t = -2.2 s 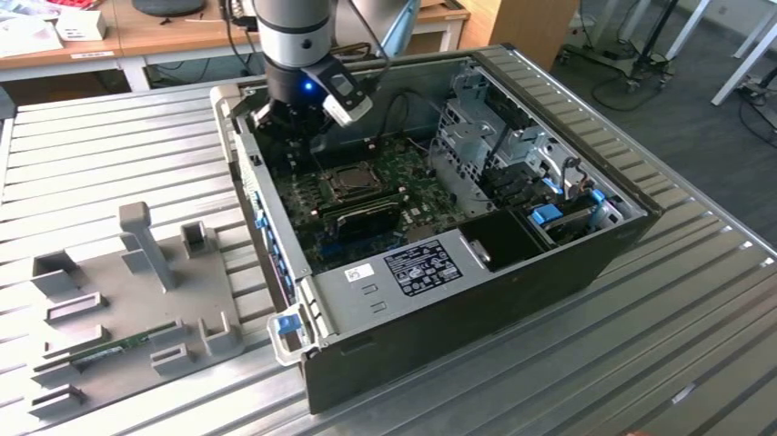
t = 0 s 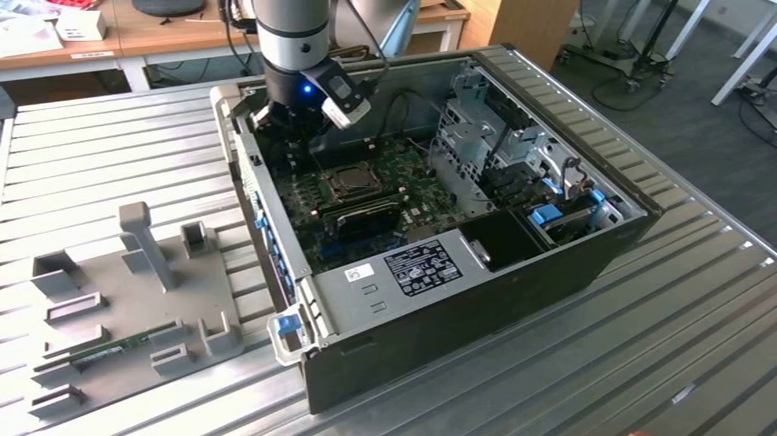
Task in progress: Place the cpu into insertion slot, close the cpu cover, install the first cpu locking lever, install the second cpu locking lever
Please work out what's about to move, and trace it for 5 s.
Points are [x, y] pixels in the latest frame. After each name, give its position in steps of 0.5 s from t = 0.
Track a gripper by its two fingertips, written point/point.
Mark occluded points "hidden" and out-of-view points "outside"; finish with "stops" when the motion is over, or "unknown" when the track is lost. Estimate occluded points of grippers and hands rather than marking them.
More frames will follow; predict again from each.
metal CPU locking lever: [314, 159] [314, 159] [314, 158] [315, 157] [317, 155] [321, 153] [327, 152] [333, 153] [340, 156] stops
gripper: [306, 154]/[306, 154] [306, 153]/[305, 153] [305, 152]/[305, 152] [305, 151]/[305, 151] [309, 150]/[308, 150] [315, 148]/[315, 148] [322, 147]/[322, 147] [328, 145]/[328, 146] stops

